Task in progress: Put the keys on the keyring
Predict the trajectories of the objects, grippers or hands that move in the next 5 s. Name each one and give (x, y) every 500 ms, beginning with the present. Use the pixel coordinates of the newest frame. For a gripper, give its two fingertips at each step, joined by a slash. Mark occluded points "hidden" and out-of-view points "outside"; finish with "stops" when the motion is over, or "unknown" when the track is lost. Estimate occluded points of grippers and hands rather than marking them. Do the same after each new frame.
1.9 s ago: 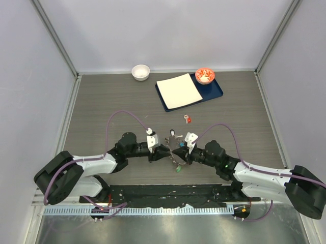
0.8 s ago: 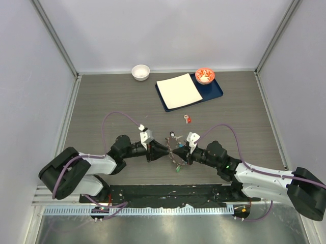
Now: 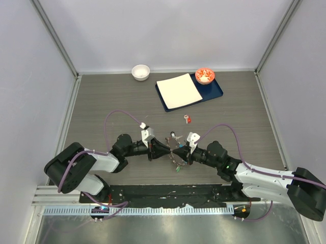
large metal keyring with blue handle: (176, 150) (176, 150) (172, 149) (164, 146) (160, 144) (159, 143) (159, 143) (160, 144) (163, 148) (166, 152) (167, 154)
key with red tag: (187, 119) (187, 119) (187, 119) (187, 119) (187, 119) (187, 119) (187, 119) (181, 118) (176, 128) (173, 147) (171, 156)
robot's left gripper: (170, 149)/(171, 151) (170, 150)/(170, 151) (168, 149)/(168, 149) (157, 145)/(157, 145) (153, 143)/(153, 143) (153, 143)/(153, 143) (153, 144)/(153, 144) (154, 145)/(154, 145) (158, 153)/(158, 153) (163, 154)/(163, 154) (163, 156)/(163, 156)
robot's right gripper: (173, 151)/(173, 151) (173, 151)/(173, 151) (172, 149)/(177, 141) (183, 124)/(198, 119) (185, 117)/(193, 115) (186, 114)/(188, 114) (186, 114)/(188, 114) (187, 115)/(187, 115) (176, 126)/(176, 126) (171, 146)/(171, 146) (171, 153)/(171, 153)

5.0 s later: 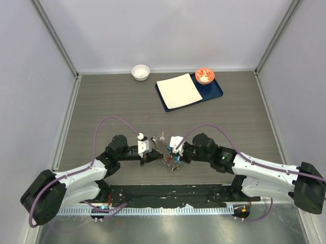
key with red tag: (171, 157) (170, 158) (169, 159) (168, 159) (167, 159) (167, 159) (167, 160) (167, 159) (174, 154) (182, 146) (178, 139)
robot's right gripper: (171, 153)/(171, 153) (170, 155)/(170, 155) (169, 156)/(169, 156) (168, 156)/(168, 156) (167, 157)/(167, 157) (166, 158)/(166, 158) (166, 158)/(166, 158) (167, 160)/(167, 160) (176, 154)/(176, 154) (185, 140)/(185, 140) (178, 138)/(178, 138)

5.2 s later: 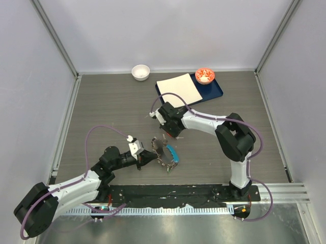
robot's right gripper: (174, 136)/(174, 136) (170, 136)/(173, 132) (170, 132)/(173, 128) (163, 146)/(164, 142) (162, 149)/(162, 146) (162, 152)/(162, 148) (161, 153)/(161, 151) (161, 152)/(161, 152) (165, 153)/(165, 153) (165, 158)/(165, 158) (165, 159)/(165, 159)

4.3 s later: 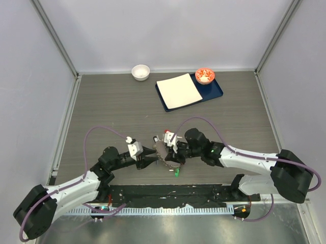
large metal keyring with blue handle: (168, 154) (168, 154) (168, 155) (168, 155) (165, 153) (161, 150) stops
robot's left gripper: (156, 152)/(158, 158) (160, 157)/(161, 160) (161, 158)/(161, 160) (161, 159)/(161, 160) (159, 156)/(159, 156) (155, 154)/(155, 154) (155, 160)/(155, 160) stops
robot's right gripper: (166, 158)/(166, 158) (165, 158)/(165, 158) (164, 159)/(164, 159) (164, 159)/(164, 159) (162, 157)/(163, 151) (167, 142)/(176, 131) (173, 138)/(181, 133) (174, 136)/(179, 132) (172, 133)/(175, 130) stops

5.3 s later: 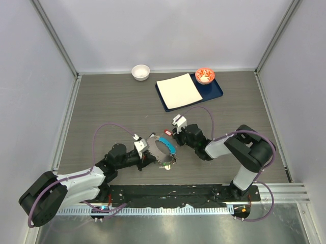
large metal keyring with blue handle: (161, 150) (161, 150) (164, 152) (166, 153) (168, 154) stops
key with red tag: (170, 134) (171, 134) (176, 144) (176, 154) (173, 160) (172, 161) (171, 162) stops
robot's left gripper: (156, 159)/(156, 159) (156, 158)/(156, 158) (158, 162)/(158, 162) (165, 161)/(165, 161) (167, 161)/(167, 161) stops
robot's right gripper: (173, 134)/(174, 133) (174, 134)/(174, 134) (170, 140)/(170, 140) (176, 152)/(176, 152) (176, 158)/(176, 158) (174, 161)/(174, 161) (174, 161)/(174, 161) (173, 161)/(173, 161) (173, 161)/(173, 161) (173, 162)/(173, 162) (172, 164)/(172, 164)

